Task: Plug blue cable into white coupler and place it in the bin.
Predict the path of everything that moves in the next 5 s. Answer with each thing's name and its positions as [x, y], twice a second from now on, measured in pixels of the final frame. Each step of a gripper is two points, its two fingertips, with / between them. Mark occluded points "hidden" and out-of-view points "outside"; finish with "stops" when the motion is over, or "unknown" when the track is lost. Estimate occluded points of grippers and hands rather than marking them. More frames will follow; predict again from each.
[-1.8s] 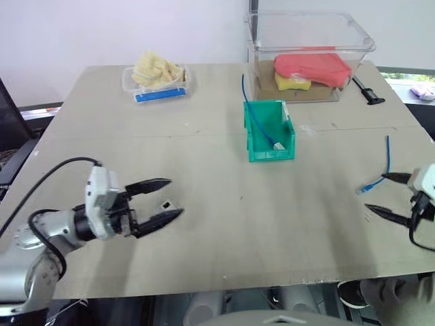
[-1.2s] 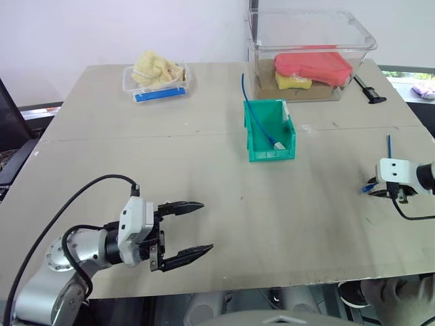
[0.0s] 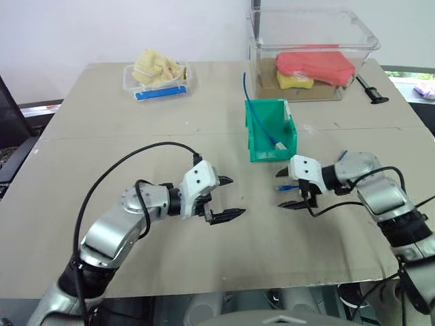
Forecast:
blue network cable: [317, 179] [320, 179] [319, 180] [317, 183] [318, 183] [319, 179] [334, 139] [336, 136] [332, 135] [324, 135] [323, 137]
left gripper: [234, 181]/[246, 210] [264, 168]/[274, 195] [278, 183]/[282, 191] [278, 192]/[280, 196] [279, 189]/[282, 202] [281, 185]/[283, 190] [285, 155]/[286, 162] [283, 152]/[284, 159] [238, 146]/[247, 164] [182, 173]/[196, 190] [168, 194]/[182, 206]
right gripper: [275, 176]/[277, 206] [332, 194]/[314, 222] [349, 196]/[322, 222] [341, 193]/[312, 217] [343, 198]/[314, 222] [345, 202]/[316, 225] [301, 159]/[287, 160] [290, 151]/[286, 155] [286, 153]/[284, 157] [280, 155]/[278, 158] [280, 157]/[278, 160]

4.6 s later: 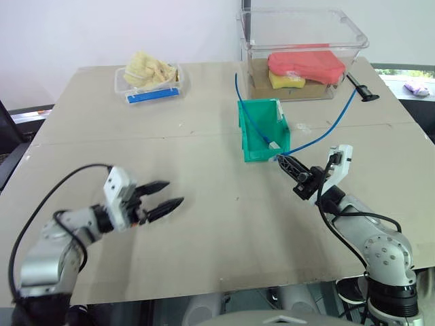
blue network cable: [322, 135] [323, 138] [326, 136] [297, 110] [263, 115] [239, 129] [235, 133] [232, 135] [230, 140] [220, 141] [226, 94]
white coupler: hidden [167, 207] [187, 200] [237, 183] [251, 181] [251, 183] [252, 184] [253, 185] [251, 187] [250, 187] [267, 139]
left gripper: [170, 182]/[184, 198] [168, 197]/[181, 208] [188, 196]/[197, 203] [239, 182]/[243, 189] [251, 180]/[255, 188] [251, 181]/[256, 189] [251, 182]/[256, 190] [252, 182]/[256, 190] [250, 185]/[255, 192] [249, 184]/[255, 192] [271, 143]/[275, 146]
right gripper: [279, 155]/[277, 158] [281, 157]/[279, 161] [284, 158]/[282, 162] [270, 158]/[267, 163] [258, 165]/[256, 170] [253, 173]/[251, 179] [253, 174]/[252, 180] [254, 175]/[253, 181] [251, 179]/[249, 184] [266, 149]/[257, 179] [324, 153]/[294, 175]

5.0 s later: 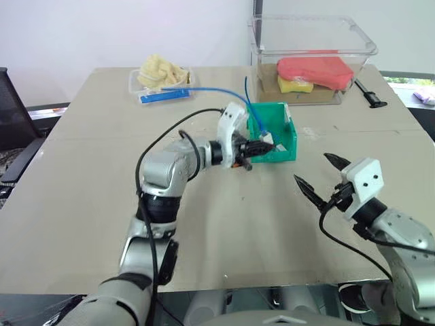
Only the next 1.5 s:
blue network cable: [226, 94] [238, 102] [249, 107] [251, 106]
white coupler: [267, 139] [273, 139] [279, 139] [282, 140]
left gripper: [271, 143]/[275, 146] [277, 127]/[280, 131] [244, 125]/[266, 132] [213, 145]/[230, 164]
right gripper: [324, 153]/[294, 175] [332, 155]/[299, 175] [342, 151]/[310, 172] [353, 156]/[329, 183]

